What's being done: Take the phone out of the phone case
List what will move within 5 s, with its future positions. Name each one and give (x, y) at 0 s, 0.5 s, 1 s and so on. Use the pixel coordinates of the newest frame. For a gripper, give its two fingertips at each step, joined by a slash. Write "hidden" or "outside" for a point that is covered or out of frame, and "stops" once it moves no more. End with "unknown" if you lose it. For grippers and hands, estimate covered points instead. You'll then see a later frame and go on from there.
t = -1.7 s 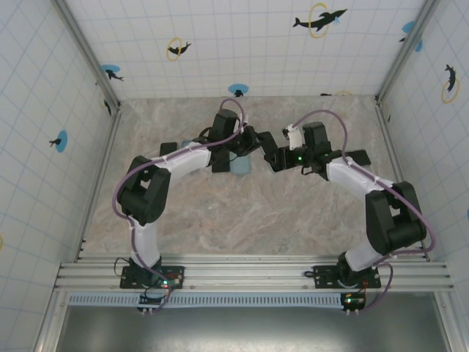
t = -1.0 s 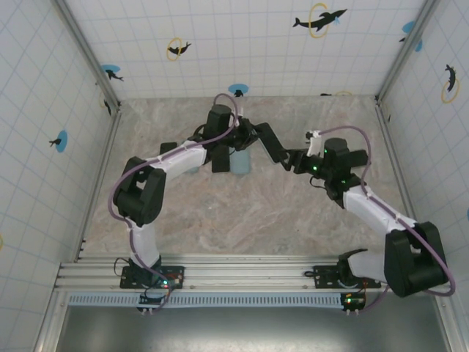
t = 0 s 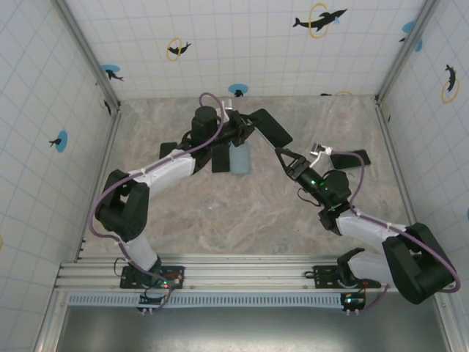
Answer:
black phone with pink edge: (270, 128) (269, 125) (267, 122) (270, 122) (264, 119) (264, 119) (264, 118) (263, 117) (262, 116) (260, 118) (256, 126)
light blue phone case: (270, 129) (269, 126) (267, 122) (270, 123) (264, 120) (264, 120) (264, 119) (263, 118) (262, 116) (260, 119) (256, 126)
robot's left gripper: (261, 121)/(262, 119) (260, 119)/(260, 118) (258, 115)/(258, 113) (261, 114)/(261, 112) (254, 111)/(254, 110) (255, 112)/(255, 110) (255, 111)/(255, 109) (254, 109)/(254, 107) (252, 108)/(252, 106) (252, 107)/(252, 106) (250, 114)/(251, 113)
robot's right gripper: (277, 149)/(278, 151) (276, 147)/(276, 148) (274, 144)/(274, 145) (275, 152)/(275, 153) (270, 147)/(272, 148) (270, 139)/(270, 140) (270, 140)/(270, 140) (269, 139)/(269, 139) (269, 139)/(269, 139) (269, 141)/(271, 141) (274, 150)/(279, 144)

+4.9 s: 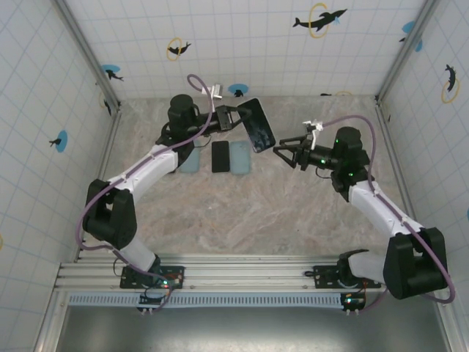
black phone with pink edge: (256, 125) (252, 129) (247, 132) (243, 135) (243, 135) (243, 136) (243, 137) (245, 139) (248, 142) stops
light blue phone case: (256, 125) (252, 129) (247, 132) (243, 135) (243, 135) (243, 136) (243, 137) (245, 139) (248, 142) stops
robot's left gripper: (251, 113)/(251, 113) (246, 119)/(246, 119) (241, 121)/(241, 122) (240, 122)/(240, 123) (240, 122)/(240, 123) (240, 123)/(240, 124) (242, 127)/(241, 128) (244, 126)/(244, 127) (248, 131)/(248, 132) (249, 128)/(249, 128) (250, 123)/(250, 123)
robot's right gripper: (274, 148)/(280, 142) (265, 169)/(267, 159) (261, 164)/(262, 157) (256, 166)/(256, 160) (253, 163)/(253, 159) (252, 165)/(252, 162) (253, 167)/(253, 164) (254, 164)/(255, 161) (257, 158)/(258, 155) (255, 156)/(258, 148) (260, 148)/(263, 141)

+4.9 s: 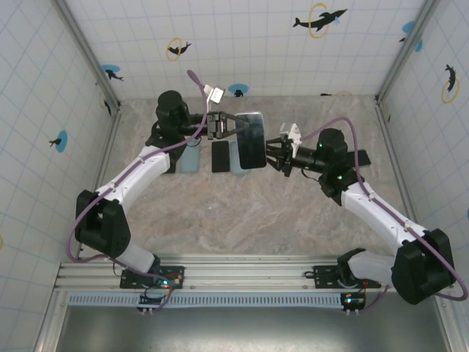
black phone with pink edge: (251, 140) (251, 138) (252, 135) (255, 132) (266, 125) (267, 124) (268, 124) (268, 122) (268, 122) (267, 124) (269, 128)
light blue phone case: (251, 140) (251, 138) (252, 135) (255, 132) (266, 125) (267, 125) (268, 125) (269, 123) (269, 123) (268, 125) (270, 129)
robot's left gripper: (250, 126)/(250, 126) (248, 119)/(248, 118) (248, 117)/(248, 115) (247, 119)/(247, 111) (245, 142)/(247, 131) (259, 147)/(259, 136) (264, 151)/(264, 140) (265, 149)/(264, 138) stops
robot's right gripper: (257, 153)/(260, 144) (264, 141)/(266, 139) (263, 138)/(263, 139) (264, 140)/(264, 140) (275, 132)/(275, 133) (272, 135)/(272, 136) (274, 133)/(274, 134) (274, 132)/(274, 133) (275, 132)/(275, 133) (273, 133)/(273, 133) (274, 137)/(274, 138)

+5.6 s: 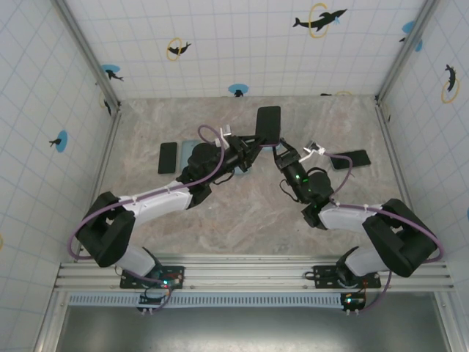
black phone with pink edge: (268, 126) (268, 127) (267, 129) (267, 144) (268, 149) (269, 152) (269, 152) (268, 154) stops
light blue phone case: (269, 128) (273, 128) (293, 127) (305, 134) (303, 145) (301, 154) (298, 157) (297, 162) (296, 160) (294, 157) (293, 153)
robot's left gripper: (265, 139)/(265, 136) (266, 139)/(266, 138) (263, 139)/(262, 137) (264, 157)/(264, 156) (265, 162)/(266, 160) (268, 160)/(269, 159) (267, 162)/(269, 156) (266, 167)/(269, 160) (265, 171)/(271, 162) stops
robot's right gripper: (273, 136)/(273, 137) (275, 138)/(275, 139) (296, 135)/(297, 135) (309, 144)/(310, 145) (308, 157)/(308, 158) (307, 161)/(307, 162) (304, 164)/(305, 165) (302, 169)/(302, 170) (302, 165)/(302, 166) (299, 163)/(300, 164) (298, 158)/(299, 159)

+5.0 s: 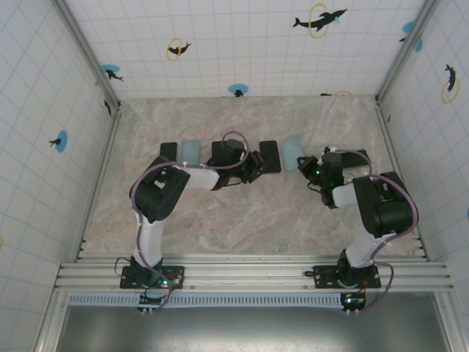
robot's left gripper: (263, 172)/(271, 161) (261, 163)/(271, 151) (254, 156)/(266, 142) (251, 156)/(264, 142) (249, 155)/(261, 140) (250, 153)/(262, 138) (252, 152)/(263, 137) (252, 155)/(263, 141) stops
robot's right gripper: (298, 158)/(299, 159) (295, 160)/(296, 161) (292, 153)/(295, 157) (291, 158)/(297, 162) (291, 158)/(300, 160) (317, 145)/(335, 148) (344, 151)/(364, 162) (349, 154)/(364, 172) (348, 149)/(361, 167) (346, 150)/(360, 165) (345, 151)/(358, 167)

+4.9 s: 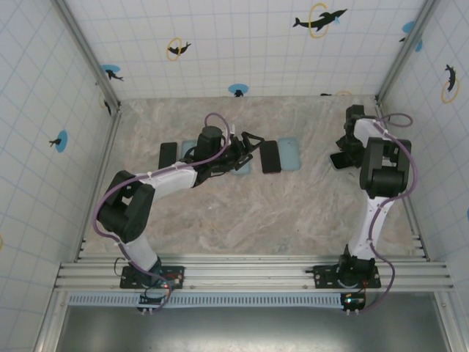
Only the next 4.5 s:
black phone in pale case: (350, 159) (350, 160) (346, 163) (335, 162) (324, 160) (306, 153) (300, 150) (300, 150) (287, 141) (275, 132)
robot's left gripper: (252, 156)/(263, 141) (252, 155)/(263, 141) (252, 155)/(263, 141) (259, 158)/(272, 147) (270, 162)/(284, 156) (282, 159)/(295, 158) (286, 156)/(292, 156) (286, 155)/(287, 155) (269, 142)/(271, 142) (258, 135)/(259, 134)
robot's right gripper: (346, 150)/(359, 166) (346, 153)/(356, 168) (342, 155)/(352, 170) (331, 158)/(341, 174) (317, 151)/(325, 168) (303, 142)/(309, 160) (295, 140)/(300, 158) (294, 139)/(300, 158) (288, 136)/(302, 152) (287, 126)/(293, 134)

